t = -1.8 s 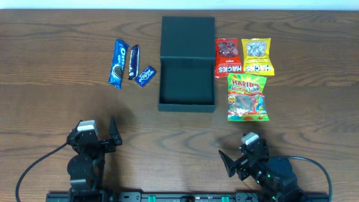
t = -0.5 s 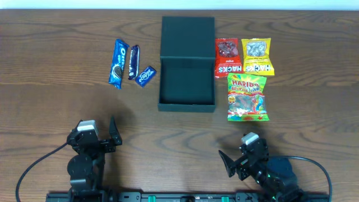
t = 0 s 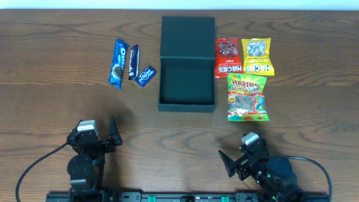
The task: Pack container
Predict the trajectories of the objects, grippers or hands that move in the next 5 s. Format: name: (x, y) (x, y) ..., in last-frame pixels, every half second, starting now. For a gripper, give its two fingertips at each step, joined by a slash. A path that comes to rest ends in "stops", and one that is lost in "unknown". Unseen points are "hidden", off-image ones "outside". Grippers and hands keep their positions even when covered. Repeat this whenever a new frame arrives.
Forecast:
green Haribo gummy bag: (247, 97) (247, 97) (247, 97) (247, 97) (247, 97) (248, 97) (250, 98) (253, 91) (246, 59) (179, 62) (181, 72)
right gripper: (219, 150)/(242, 146) (219, 149)/(242, 144) (216, 141)/(235, 135) (227, 118)/(249, 114) (234, 102)/(260, 99) (231, 107)/(258, 107) (235, 106)/(255, 106) (239, 101)/(253, 101) (233, 84)/(246, 82) (178, 82)/(190, 77) (169, 86)/(181, 81)

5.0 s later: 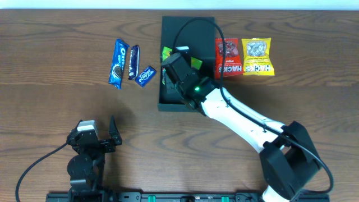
green Haribo gummy bag: (181, 72) (187, 79) (190, 83) (192, 85) stops
left gripper: (81, 120)/(112, 117) (81, 120)/(112, 117) (81, 120)/(112, 117) (81, 120)/(112, 117) (81, 120)/(112, 117) (81, 120)/(112, 117) (85, 116)/(116, 115) (93, 102)/(123, 106) (94, 80)/(124, 82) (93, 51)/(124, 51) (98, 51)/(125, 50)
right gripper: (169, 86)/(181, 81) (174, 91)/(185, 86) (174, 93)/(188, 87) (174, 93)/(191, 87) (178, 89)/(198, 81) (191, 82)/(212, 75) (209, 79)/(234, 72) (219, 81)/(245, 74) (214, 71)/(241, 67) (213, 60)/(240, 57) (213, 59)/(240, 56)

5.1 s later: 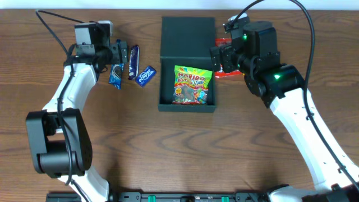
blue Oreo pack: (118, 63) (118, 63) (118, 63) (116, 63) (114, 54) (151, 54) (178, 71) (174, 80) (168, 83) stops
left gripper: (99, 53)/(126, 52) (105, 62)/(127, 62) (110, 66)/(124, 66) (111, 66)/(122, 66) (110, 60)/(119, 60) (145, 60)/(155, 62) (172, 76)/(182, 78) (171, 82)/(182, 84) (163, 76)/(184, 77) (146, 62)/(170, 63) (129, 52)/(155, 52)
right gripper: (213, 59)/(240, 56) (213, 59)/(240, 56) (213, 59)/(240, 56) (215, 59)/(241, 56) (227, 54)/(253, 53) (243, 49)/(270, 49) (252, 45)/(279, 47) (252, 45)/(279, 47) (251, 46)/(277, 48) (244, 49)/(271, 50) (240, 52)/(267, 53)

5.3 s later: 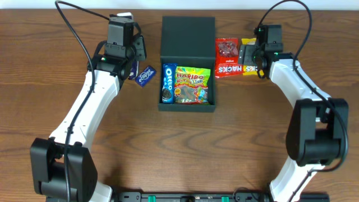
yellow Hacks candy bag: (257, 57) (259, 55) (260, 54) (255, 54) (228, 59) (201, 63) (189, 68) (189, 74) (191, 76) stops
left gripper: (119, 49)/(144, 48) (119, 49)/(145, 48) (119, 49)/(145, 48) (116, 48)/(144, 47) (99, 40)/(137, 39) (82, 32)/(130, 32) (96, 29)/(136, 33) (124, 30)/(148, 41) (125, 35)/(148, 46) stops
right gripper: (241, 54)/(266, 56) (244, 54)/(265, 56) (248, 54)/(263, 56) (246, 55)/(258, 56) (225, 60)/(234, 57) (203, 65)/(210, 59) (194, 71)/(199, 64) (194, 77)/(198, 69) (194, 78)/(199, 70) (192, 76)/(200, 66) (207, 61)/(215, 60)

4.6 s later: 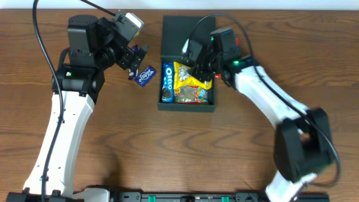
red Hacks candy bag: (228, 57) (228, 57) (228, 57) (228, 57) (227, 56) (226, 56) (232, 48) (218, 45) (199, 68) (193, 81) (192, 86)
left gripper: (125, 35)/(149, 46) (125, 35)/(149, 46) (125, 35)/(149, 46) (125, 35)/(149, 46) (125, 35)/(149, 46) (125, 35)/(149, 45) (125, 33)/(149, 44) (121, 30)/(146, 40) (118, 28)/(142, 38) stops
right gripper: (191, 72)/(199, 62) (211, 58)/(219, 59) (227, 46)/(234, 58) (224, 49)/(228, 60) (223, 51)/(225, 60) (222, 52)/(224, 59) (230, 47)/(232, 54) (222, 44)/(224, 51) (202, 62)/(206, 69) (193, 74)/(198, 80) (191, 79)/(197, 84)

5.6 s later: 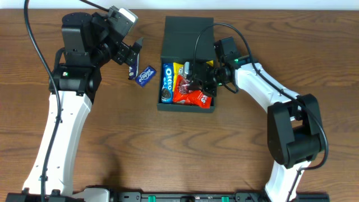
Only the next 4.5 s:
yellow Hacks candy bag: (193, 76) (194, 74) (194, 70) stops
left gripper: (118, 28)/(143, 38) (118, 28)/(143, 38) (118, 28)/(143, 38) (118, 28)/(143, 38) (118, 28)/(143, 38) (118, 29)/(143, 40) (119, 34)/(143, 44) (121, 48)/(141, 55) (122, 56)/(139, 59) (126, 62)/(138, 62)
right gripper: (190, 84)/(195, 89) (189, 82)/(195, 87) (193, 76)/(200, 84) (195, 71)/(205, 81) (198, 85)/(204, 90) (201, 81)/(206, 87) (203, 66)/(209, 74) (203, 56)/(212, 66) (200, 57)/(211, 67) (199, 58)/(210, 68)

